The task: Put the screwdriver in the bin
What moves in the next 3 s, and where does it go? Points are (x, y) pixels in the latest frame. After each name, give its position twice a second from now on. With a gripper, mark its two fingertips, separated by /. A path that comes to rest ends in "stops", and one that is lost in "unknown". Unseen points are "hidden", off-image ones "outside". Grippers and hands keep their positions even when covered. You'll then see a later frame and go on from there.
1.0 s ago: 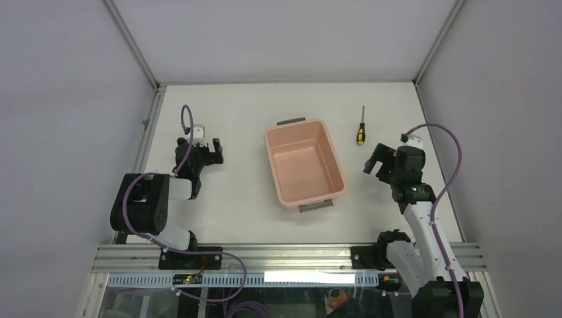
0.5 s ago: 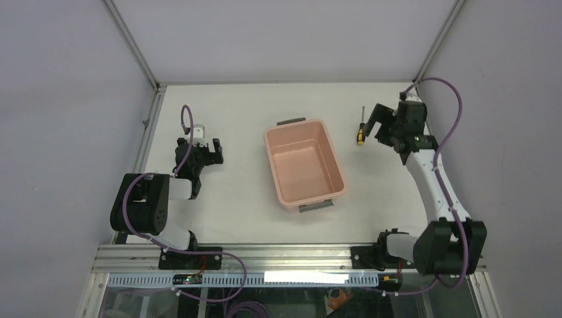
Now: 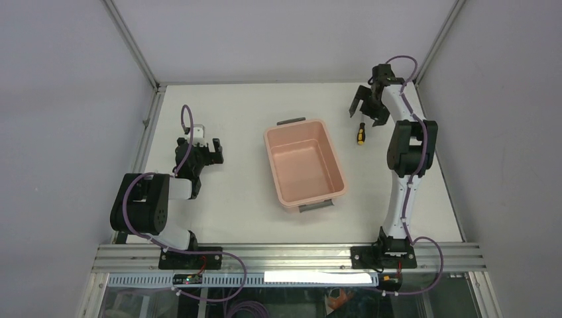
black and yellow screwdriver: (362, 127) (362, 127) (368, 116) (319, 109) (307, 171) (299, 177) (299, 178)
right gripper: (350, 116)/(373, 126) (359, 132)/(365, 135) (364, 122)/(371, 124) (318, 122)/(327, 120) (307, 181)/(316, 178) (300, 183)/(312, 183) (305, 146)/(321, 144)

